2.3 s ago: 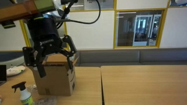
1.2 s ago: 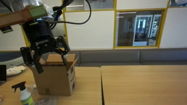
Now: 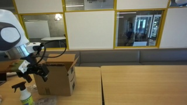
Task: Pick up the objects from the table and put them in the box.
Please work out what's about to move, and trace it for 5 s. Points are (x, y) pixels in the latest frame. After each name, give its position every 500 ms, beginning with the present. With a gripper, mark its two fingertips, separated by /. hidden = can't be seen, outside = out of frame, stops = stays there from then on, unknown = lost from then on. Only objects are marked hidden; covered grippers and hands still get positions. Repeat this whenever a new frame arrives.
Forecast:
clear plastic air pillow: (46, 104) (46, 104) (46, 104) (46, 104) (46, 104) (46, 104) (46, 104) hidden hidden (53, 104) (64, 102)
gripper: (46, 80)/(31, 82) (41, 100)/(29, 99) outside outside/(41, 104) outside outside outside outside outside outside outside

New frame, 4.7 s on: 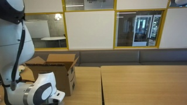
clear plastic air pillow: (53, 104) (69, 100) (82, 88) (85, 68) (84, 54) (78, 47) (71, 48) (64, 55) (61, 64) hidden hidden
gripper: outside outside (84, 86)/(82, 86) (87, 66)/(86, 67) (86, 53)/(85, 54) (79, 45)/(78, 46) (71, 46)/(70, 46) (66, 53)/(64, 53) (61, 64)/(59, 63) (62, 69)/(60, 69) (63, 74)/(62, 74)

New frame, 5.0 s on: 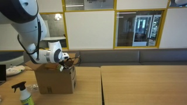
open cardboard box: (55, 75) (59, 74) (62, 76) (65, 79) (69, 82) (72, 86) (74, 87) stops
gripper: (63, 74)/(62, 74) (69, 78)/(68, 78) (75, 83)/(74, 84) (81, 86)/(79, 86) (84, 91)/(83, 91) (84, 99)/(83, 99) (84, 102)/(81, 102) (90, 91)/(81, 91) (89, 77)/(79, 78) (83, 65)/(75, 66) (74, 55)/(66, 57)

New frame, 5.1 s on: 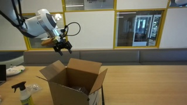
gripper: (71, 53)/(63, 55) (59, 52)/(50, 54) (47, 60)/(37, 62) (41, 69)/(30, 70) (40, 76)/(29, 78) (41, 80)/(31, 82) (40, 82)/(30, 84) (38, 85)/(27, 87) (37, 88)/(27, 90) (37, 90)/(29, 91) (35, 89)/(33, 89)

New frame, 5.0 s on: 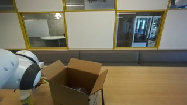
small crumpled plastic bag: (34, 88) (42, 82) (57, 69) (66, 59) (69, 54) (73, 52) (73, 57) (73, 67) (75, 76) (77, 82) (79, 88)
gripper: (35, 89)/(33, 89) (42, 85)/(41, 85) (57, 76)/(57, 76) (64, 63)/(64, 63) (69, 54)/(69, 54) (74, 53)/(73, 53) (73, 57)/(73, 57) (73, 70)/(72, 70) (75, 78)/(74, 78) (80, 80)/(72, 81) (82, 76)/(70, 76)

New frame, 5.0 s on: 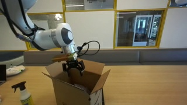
gripper: (82, 76)/(70, 76) (79, 64)/(68, 66) (67, 57)/(56, 58) (55, 56)/(44, 58) (46, 60)/(36, 61) (34, 64)/(24, 65) (23, 66)/(13, 67) (19, 71)/(9, 70) (19, 81)/(9, 80) (21, 85)/(12, 83) (23, 89)/(15, 86)

